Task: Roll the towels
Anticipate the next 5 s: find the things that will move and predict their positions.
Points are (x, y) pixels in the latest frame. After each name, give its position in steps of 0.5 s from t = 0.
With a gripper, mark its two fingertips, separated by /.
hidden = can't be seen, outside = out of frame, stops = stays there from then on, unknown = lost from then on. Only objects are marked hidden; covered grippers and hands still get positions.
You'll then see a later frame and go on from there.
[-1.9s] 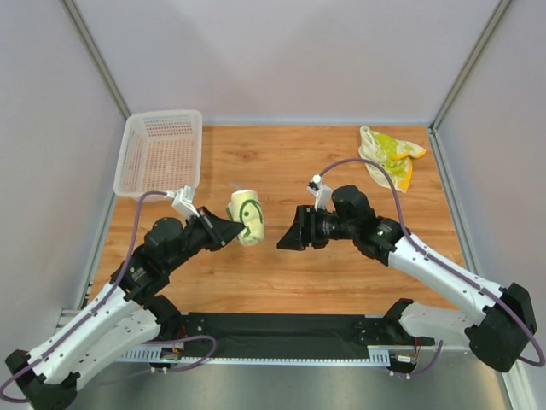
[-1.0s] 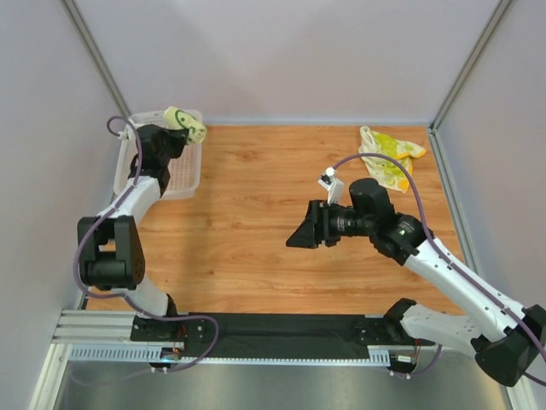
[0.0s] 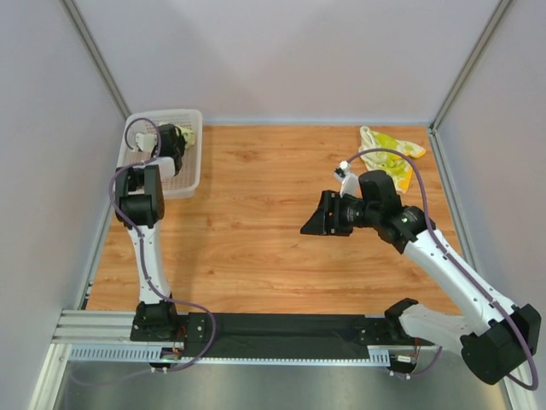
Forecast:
robot's left gripper: (179, 140)/(179, 138) (177, 150)/(178, 128) (170, 145)/(173, 121) (180, 177)/(184, 152) (170, 214)/(190, 199) (165, 239)/(192, 232) (169, 241)/(196, 237) stops
robot's right gripper: (302, 231)/(314, 231) (315, 237)/(330, 238) (323, 242)/(338, 243) (328, 236)/(344, 237) (333, 212)/(349, 218) (345, 182)/(363, 189) (342, 164)/(362, 175) (341, 164)/(347, 167) (343, 179)/(343, 179) (345, 147)/(364, 158) (368, 144)/(386, 156)

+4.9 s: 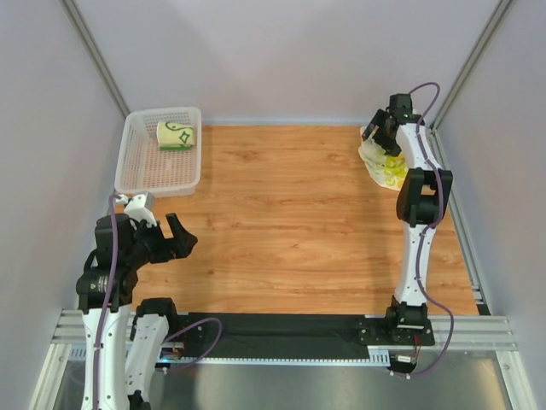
lime green towel with orange trim: (389, 159) (378, 167) (300, 235) (297, 237) (297, 237) (297, 237) (297, 237) (291, 239) (279, 242) stops
robot's left gripper: (169, 242)/(196, 238) (170, 243)/(196, 238) (165, 243)/(192, 237) (175, 236)/(201, 226) (276, 196)/(304, 205) (297, 204)/(321, 216) (305, 213)/(309, 216) (286, 191)/(286, 191) (191, 252)/(216, 245) (202, 262)/(227, 254) (237, 240)/(250, 238)
robot's right gripper: (367, 141)/(387, 153) (366, 158)/(366, 158) (323, 186)/(350, 193) (328, 218)/(353, 227) (344, 215)/(367, 230) (357, 214)/(379, 232) (355, 218)/(376, 235) (344, 225)/(362, 240) (332, 229)/(351, 243) stops

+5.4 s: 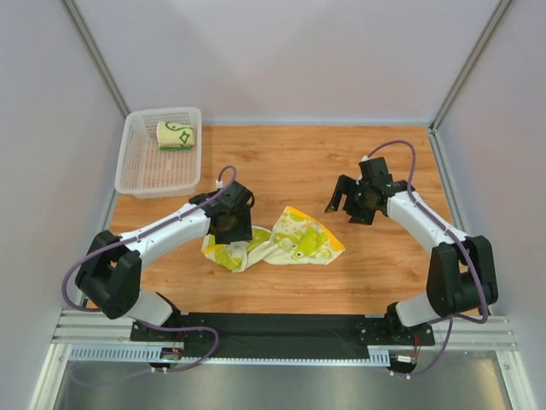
lime green towel with orange trim: (277, 242) (277, 242) (278, 242) (278, 243) (279, 239) (276, 229) (269, 237) (267, 247) (269, 247) (274, 247) (288, 245)
robot's left gripper: (231, 242)/(249, 240) (238, 247)/(238, 247) (224, 250)/(224, 250) (217, 257)/(217, 257) (214, 256)/(214, 256) (217, 207)/(217, 207) (191, 281)/(213, 266) (195, 284)/(216, 270) (216, 279)/(216, 279) (216, 271)/(216, 271) (230, 269)/(232, 269)
robot's right gripper: (327, 211)/(349, 220) (317, 205)/(341, 211) (287, 203)/(310, 203) (281, 214)/(296, 212) (291, 212)/(291, 212) (328, 173)/(328, 173) (331, 250)/(354, 262) (327, 233)/(351, 244) (308, 243)/(322, 247) (299, 233)/(308, 238) (329, 224)/(338, 232)

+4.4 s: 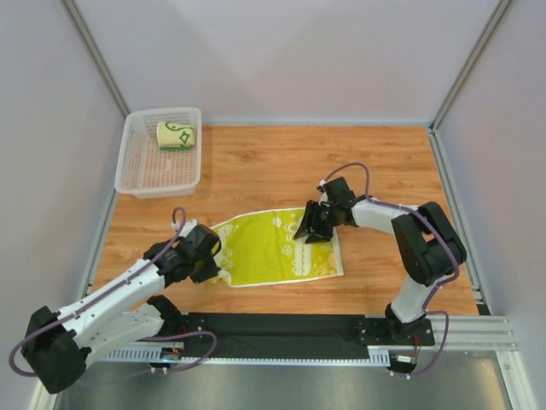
lime green towel with orange trim: (272, 247) (286, 245) (292, 246) (291, 247) (291, 247) (291, 247) (291, 247) (291, 247) (289, 247) stops
robot's left gripper: (216, 273)/(216, 273) (230, 266)/(230, 266) (222, 281)/(247, 283) (210, 294)/(232, 287) (221, 297)/(236, 291) (229, 295)/(238, 291) (214, 303)/(228, 296) (214, 304)/(224, 298) (215, 300)/(215, 300) (209, 291)/(209, 291) (208, 282)/(208, 282)
robot's right gripper: (296, 236)/(306, 240) (330, 223)/(338, 231) (336, 215)/(353, 225) (343, 224)/(362, 236) (345, 224)/(362, 236) (345, 228)/(362, 240) (345, 229)/(361, 240) (344, 230)/(360, 241) (345, 233)/(360, 243) (352, 241)/(368, 253) (363, 255)/(374, 267)

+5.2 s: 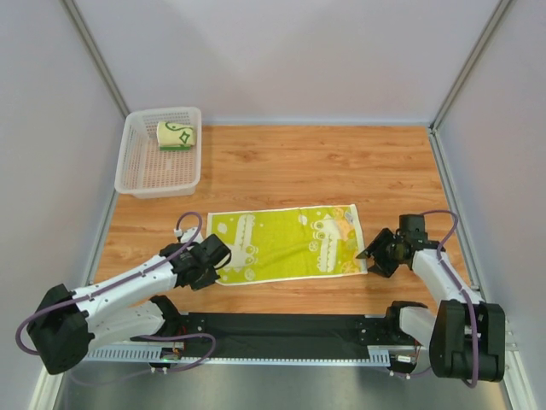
robot's left gripper: (209, 281)/(209, 281) (209, 280)/(209, 280) (209, 280)/(209, 280) (206, 280)/(206, 280) (205, 279)/(205, 279) (203, 279)/(203, 279) (208, 282)/(208, 282) (205, 274)/(205, 274) (203, 251)/(203, 251) (208, 236)/(208, 236) (208, 231)/(208, 231)
robot's right gripper: (358, 257)/(368, 268) (357, 269)/(365, 278) (355, 271)/(362, 279) (356, 269)/(363, 278) (360, 270)/(362, 273) (359, 267)/(359, 267) (370, 251)/(370, 251) (367, 253)/(367, 253) (364, 228)/(364, 228) (362, 216)/(362, 216) (360, 213)/(360, 213)

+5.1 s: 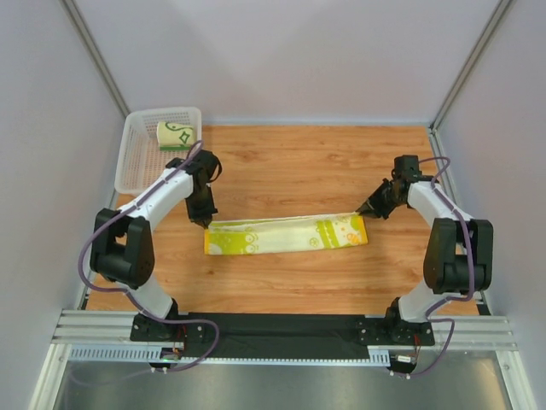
lime green towel with orange trim: (286, 234) (286, 234) (286, 234) (286, 234) (288, 234) (290, 232) (273, 231) (265, 232) (259, 234) stops
robot's left gripper: (207, 227)/(207, 227) (195, 214)/(217, 209) (186, 242)/(208, 238) (178, 249)/(200, 245) (178, 247)/(200, 243) (186, 241)/(207, 240) (181, 239)/(202, 237) (176, 238)/(198, 235) (174, 237)/(196, 235) (172, 238)/(195, 235) (196, 237)/(216, 235)
robot's right gripper: (358, 211)/(360, 213) (363, 199)/(375, 215) (362, 226)/(373, 238) (359, 235)/(368, 245) (368, 241)/(368, 241) (356, 213)/(356, 213) (301, 208)/(301, 208) (262, 220)/(262, 220) (239, 226)/(239, 226) (214, 237)/(231, 234) (265, 221)/(278, 221)

